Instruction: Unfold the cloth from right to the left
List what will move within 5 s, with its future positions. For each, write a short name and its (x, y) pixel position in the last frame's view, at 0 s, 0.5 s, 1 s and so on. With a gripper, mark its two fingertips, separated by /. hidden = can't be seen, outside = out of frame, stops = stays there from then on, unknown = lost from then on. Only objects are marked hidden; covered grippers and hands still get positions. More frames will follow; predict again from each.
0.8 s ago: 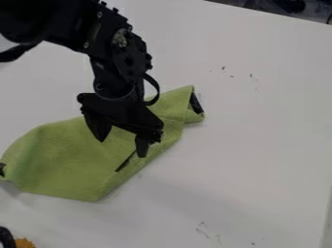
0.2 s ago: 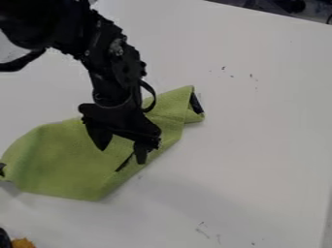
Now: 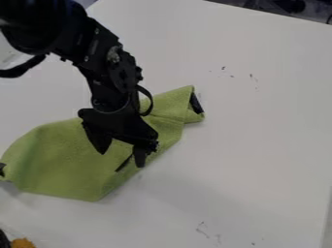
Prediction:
green cloth: (93, 147) (93, 147) (92, 144) (87, 138) (87, 119) (87, 101) (86, 99) (86, 97) (84, 93) (83, 74) (80, 69)
black robot gripper: (102, 154)/(140, 167) (112, 160)/(136, 169) (118, 154)/(131, 159) (119, 130)/(126, 133) (102, 87)/(108, 89) (85, 51)/(90, 52) (81, 55)/(86, 56) (78, 58)/(82, 60) (81, 50)/(86, 52) (82, 19)/(86, 22) (93, 11)/(97, 13)

